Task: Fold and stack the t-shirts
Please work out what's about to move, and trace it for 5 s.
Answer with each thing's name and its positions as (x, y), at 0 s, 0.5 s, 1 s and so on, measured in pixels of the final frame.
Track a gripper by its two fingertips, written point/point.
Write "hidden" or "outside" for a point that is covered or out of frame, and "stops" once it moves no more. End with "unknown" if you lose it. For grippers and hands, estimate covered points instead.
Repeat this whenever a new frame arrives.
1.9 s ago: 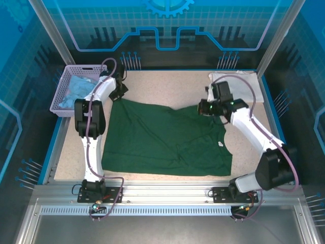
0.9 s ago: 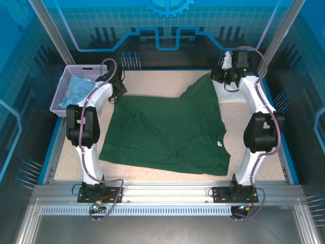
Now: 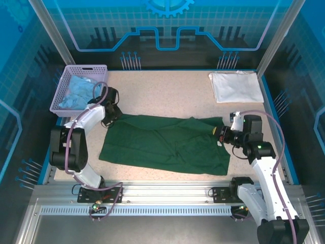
robot's left gripper: (114, 119)/(114, 119) (105, 130)/(112, 124) (126, 115)/(129, 113) (119, 117)/(122, 115) (112, 111)/(117, 108) (160, 111)/(169, 108) (165, 120)/(173, 118) (165, 119)/(174, 117) stops
robot's right gripper: (214, 130)/(214, 130) (213, 139)/(218, 143) (210, 121)/(211, 122) (214, 125)/(217, 126) (216, 118)/(222, 124) (200, 124)/(208, 128) (195, 123)/(203, 126) (193, 125)/(199, 127) (195, 127)/(195, 127) (184, 139)/(185, 139) (185, 136)/(193, 138)

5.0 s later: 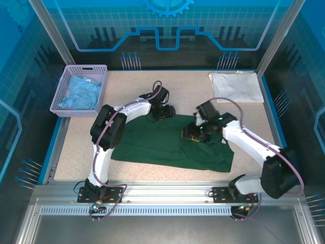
dark green t-shirt: (170, 141) (170, 141) (170, 141) (170, 142) (169, 142) (164, 137) (152, 131) (153, 124) (153, 122) stops
robot's left gripper: (164, 117)/(173, 116) (193, 124)/(199, 124) (189, 136)/(194, 137) (183, 144)/(188, 146) (168, 123)/(174, 123) (129, 123)/(135, 120) (117, 132)/(124, 128) (123, 130)/(133, 124) (137, 140)/(146, 138) (138, 154)/(146, 153) (167, 158)/(175, 157)
robot's right gripper: (184, 136)/(192, 138) (206, 136)/(206, 136) (204, 140)/(204, 140) (200, 151)/(200, 151) (211, 135)/(215, 137) (203, 122)/(208, 123) (180, 102)/(186, 104) (181, 84)/(187, 88) (192, 112)/(197, 114) (189, 106)/(194, 108) (177, 90)/(183, 94)

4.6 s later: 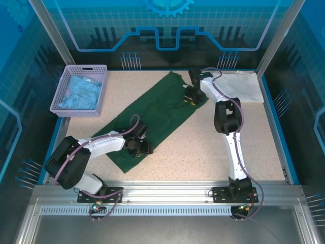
dark green t-shirt: (149, 120) (151, 122) (152, 125) (155, 125) (157, 123) stops
robot's left gripper: (142, 155)/(150, 153) (173, 157)/(182, 155) (158, 112)/(163, 110) (143, 108)/(146, 106) (138, 110)/(142, 107) (136, 99)/(144, 92) (130, 151)/(141, 146) (125, 170)/(132, 166) (127, 168)/(132, 165) (130, 167)/(130, 167) (133, 171)/(133, 171)
robot's right gripper: (186, 102)/(191, 104) (177, 87)/(184, 92) (184, 95)/(190, 98) (182, 102)/(187, 105) (176, 90)/(181, 93) (178, 83)/(186, 88) (183, 156)/(195, 157) (181, 166)/(191, 168) (180, 166)/(188, 168) (183, 166)/(183, 166) (188, 171)/(188, 171)

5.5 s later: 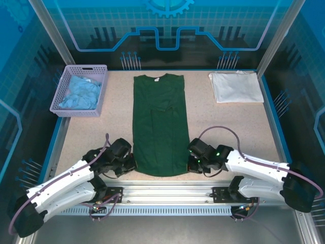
dark green t-shirt: (160, 126) (160, 112) (160, 109) (160, 108) (159, 107) (159, 108) (160, 113) (162, 121) (163, 126) stops
robot's left gripper: (135, 167)/(135, 167) (138, 130)/(138, 130) (135, 115)/(135, 115) (134, 111)/(134, 111) (124, 106)/(131, 99) (151, 121)/(152, 120) (142, 143)/(144, 142) (141, 138)/(144, 136) (149, 124)/(149, 124) (151, 120)/(154, 118) (173, 127)/(175, 126)
robot's right gripper: (190, 169)/(190, 169) (188, 129)/(188, 129) (185, 115)/(185, 115) (183, 109)/(184, 110) (191, 104)/(197, 109) (176, 127)/(177, 127) (174, 143)/(176, 144) (179, 142)/(184, 143) (183, 128)/(185, 129) (182, 123)/(185, 125) (182, 124)/(184, 126)

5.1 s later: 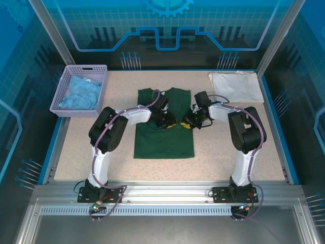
dark green t-shirt: (164, 125) (164, 125) (164, 125) (164, 125) (164, 125) (164, 125) (164, 125) (164, 125) (164, 125) (164, 130) (164, 138)
robot's left gripper: (173, 125)/(175, 124) (164, 118)/(171, 114) (138, 143)/(147, 139) (137, 156)/(144, 153) (129, 155)/(139, 151) (133, 160)/(139, 157) (132, 160)/(138, 158) (133, 159)/(138, 157) (136, 156)/(137, 155) (135, 162)/(135, 162) (134, 172)/(134, 172)
robot's right gripper: (182, 124)/(184, 125) (181, 123)/(185, 126) (183, 147)/(190, 150) (183, 153)/(189, 156) (188, 152)/(196, 156) (191, 158)/(197, 161) (193, 159)/(196, 161) (191, 157)/(195, 159) (191, 156)/(191, 156) (190, 164)/(190, 164) (196, 173)/(196, 173)

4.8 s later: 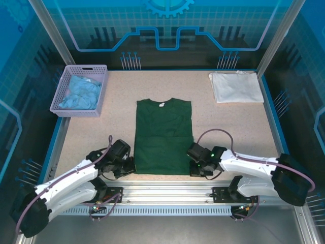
dark green t-shirt: (164, 138) (165, 137) (165, 127) (165, 118) (165, 113) (165, 113) (165, 113) (165, 113) (165, 114) (167, 113) (172, 111)
robot's left gripper: (134, 171)/(134, 171) (136, 166)/(136, 165) (140, 129)/(141, 129) (139, 105)/(139, 105) (133, 100)/(140, 88) (137, 98)/(146, 88) (134, 101)/(142, 93) (139, 101)/(144, 96) (142, 98)/(143, 97) (145, 95)/(147, 94) (153, 85)/(154, 84)
robot's right gripper: (194, 173)/(194, 173) (197, 164)/(197, 164) (193, 128)/(193, 128) (186, 102)/(186, 102) (189, 92)/(193, 96) (189, 98)/(196, 103) (182, 91)/(189, 94) (180, 93)/(186, 95) (182, 94)/(182, 94) (187, 92)/(187, 92) (197, 95)/(197, 95)

